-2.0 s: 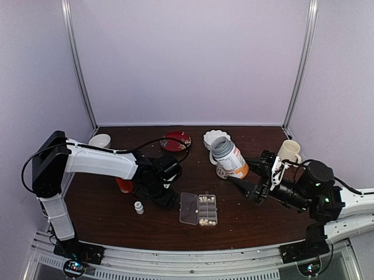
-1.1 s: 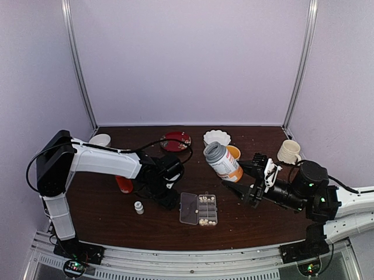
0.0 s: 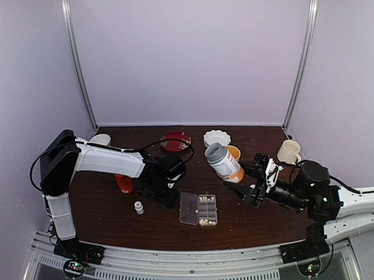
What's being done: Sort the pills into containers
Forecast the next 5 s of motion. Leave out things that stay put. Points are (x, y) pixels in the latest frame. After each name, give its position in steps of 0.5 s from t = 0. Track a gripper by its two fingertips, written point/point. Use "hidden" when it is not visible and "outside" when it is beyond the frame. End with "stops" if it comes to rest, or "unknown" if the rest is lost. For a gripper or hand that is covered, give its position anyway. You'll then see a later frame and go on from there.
large pill bottle with white and orange label: (225, 163) (226, 163) (221, 164) (218, 169) (213, 170) (208, 170) (214, 172) (215, 191) (215, 197) (213, 192) (217, 180)
gray bottle cap with orange rim: (165, 203) hidden (189, 155) (196, 152) (195, 158) (193, 163) (198, 163) (199, 184) (198, 191) (196, 185) (202, 173)
robot's left gripper: (161, 198)/(172, 204) (164, 172)/(176, 178) (186, 153)/(193, 154) (194, 151)/(197, 151) (193, 157)/(198, 157) (190, 164)/(198, 161) (195, 160)/(200, 163) (204, 174)/(195, 195) (204, 181)/(193, 196) (206, 170)/(189, 189) (181, 151)/(181, 189)
robot's right gripper: (225, 182)/(233, 164) (226, 182)/(234, 164) (222, 184)/(229, 165) (221, 188)/(227, 169) (215, 186)/(222, 167) (215, 185)/(222, 167) (217, 189)/(221, 171) (223, 211)/(222, 193) (224, 214)/(222, 197) (221, 211)/(220, 193) (224, 200)/(225, 182)

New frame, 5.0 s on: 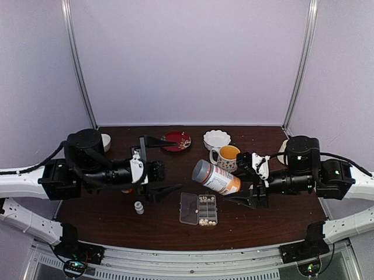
large pill bottle with white and orange label: (218, 178) (222, 165) (218, 166) (214, 169) (212, 169) (211, 170) (210, 172) (209, 173) (209, 174) (209, 186) (212, 195)
gray bottle cap with orange rim: (202, 171) (207, 157) (203, 158) (198, 161) (196, 161) (194, 163) (193, 165) (192, 167) (192, 167) (192, 180) (195, 190)
robot's left gripper: (175, 143)/(181, 185) (170, 137)/(182, 162) (186, 143)/(196, 146) (192, 156)/(202, 158) (191, 159)/(200, 160) (190, 161)/(199, 163) (189, 163)/(199, 165) (189, 166)/(199, 169) (191, 166)/(197, 170) (195, 173)/(191, 192) (199, 183)/(190, 195)
robot's right gripper: (225, 196)/(227, 178) (229, 179)/(234, 161) (223, 184)/(228, 165) (219, 186)/(224, 166) (217, 185)/(222, 165) (217, 186)/(221, 167) (216, 187)/(221, 168) (216, 188)/(221, 169) (216, 190)/(220, 171) (217, 204)/(218, 185) (220, 211)/(219, 193)

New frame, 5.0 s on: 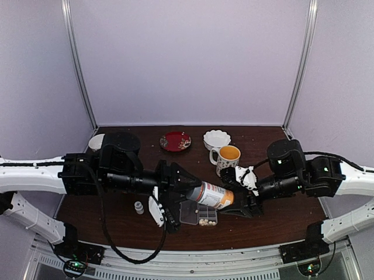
large pill bottle with white and orange label: (213, 195) (216, 185) (219, 176) (221, 167) (217, 163) (214, 160) (212, 162) (211, 165) (209, 169) (206, 173) (205, 173)
gray bottle cap with orange rim: (196, 191) (199, 180) (203, 169) (206, 159) (203, 155) (199, 150) (197, 152) (196, 156) (193, 160) (190, 166) (189, 166)
robot's left gripper: (199, 183)/(191, 194) (205, 176)/(190, 184) (185, 165)/(184, 187) (165, 118)/(184, 156) (168, 137)/(181, 155) (184, 146)/(194, 153) (187, 155)/(198, 159) (188, 156)/(198, 156) (190, 161)/(199, 160) stops
robot's right gripper: (220, 211)/(220, 193) (219, 205)/(220, 187) (225, 198)/(226, 178) (226, 186)/(230, 167) (222, 179)/(229, 162) (216, 176)/(224, 159) (215, 181)/(222, 165) (214, 184)/(220, 166) (213, 185)/(219, 167) (211, 189)/(216, 171) (210, 191)/(215, 173)

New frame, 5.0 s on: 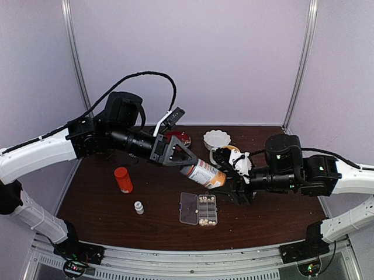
large pill bottle with white and orange label: (205, 173) (205, 173) (205, 173) (205, 174) (205, 176) (206, 180) (202, 181) (183, 171) (164, 165) (152, 174) (152, 178)
gray bottle cap with orange rim: (189, 166) (189, 166) (189, 166) (189, 166) (188, 169) (189, 174) (185, 176) (168, 171) (152, 165) (144, 171) (147, 174)
robot's left gripper: (188, 161)/(196, 160) (188, 161)/(196, 160) (186, 163)/(194, 163) (187, 164)/(192, 164) (186, 167)/(187, 175) (192, 165)/(189, 184) (190, 167)/(187, 187) (158, 160)/(162, 175) (150, 160)/(158, 171) (143, 166)/(149, 178) (145, 168)/(150, 182)
robot's right gripper: (210, 191)/(215, 173) (211, 190)/(216, 173) (211, 190)/(216, 172) (211, 190)/(216, 173) (210, 194)/(214, 177) (213, 197)/(215, 179) (214, 199)/(216, 181) (216, 193)/(224, 171) (213, 197)/(221, 177) (215, 197)/(223, 177) (216, 198)/(224, 178)

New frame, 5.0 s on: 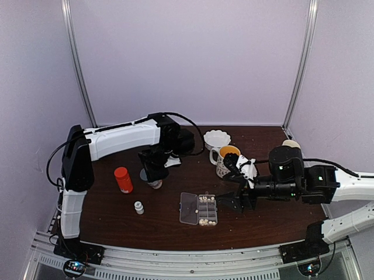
robot's left gripper: (145, 168)/(150, 182) (149, 157)/(159, 179) (146, 149)/(168, 163) (133, 154)/(156, 161) (125, 150)/(148, 155) (124, 151)/(146, 158) (125, 153)/(147, 159) (126, 154)/(148, 160) (127, 155)/(149, 161) (127, 157)/(148, 164) (127, 159)/(148, 166)
robot's right gripper: (216, 198)/(224, 178) (215, 201)/(221, 184) (207, 206)/(210, 196) (199, 211)/(201, 205) (196, 212)/(197, 207) (195, 213)/(196, 209) (196, 212)/(197, 208) (196, 210)/(197, 208) (205, 209)/(205, 207) (210, 216)/(211, 213) (210, 217)/(211, 214)

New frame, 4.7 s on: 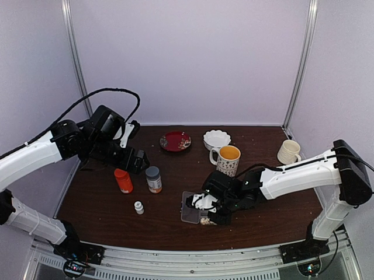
small white pill bottle: (139, 208) (139, 208) (139, 208) hidden hidden hidden (139, 208) (140, 208) (142, 202) (162, 181) (183, 167)
robot's left gripper: (127, 158)/(148, 165) (127, 160)/(148, 167) (126, 169)/(146, 175) (128, 198)/(148, 205) (129, 203)/(145, 209) (133, 203)/(144, 208) (134, 202)/(145, 206) (133, 203)/(143, 207) (134, 201)/(140, 203) (154, 178)/(159, 180) (177, 162)/(179, 164)
robot's right gripper: (210, 216)/(210, 213) (211, 219)/(212, 213) (211, 216)/(212, 208) (206, 203)/(210, 195) (205, 204)/(209, 196) (205, 204)/(209, 196) (205, 205)/(208, 197) (205, 206)/(208, 198) (205, 205)/(208, 198) (203, 191)/(209, 181) (208, 180)/(218, 156)

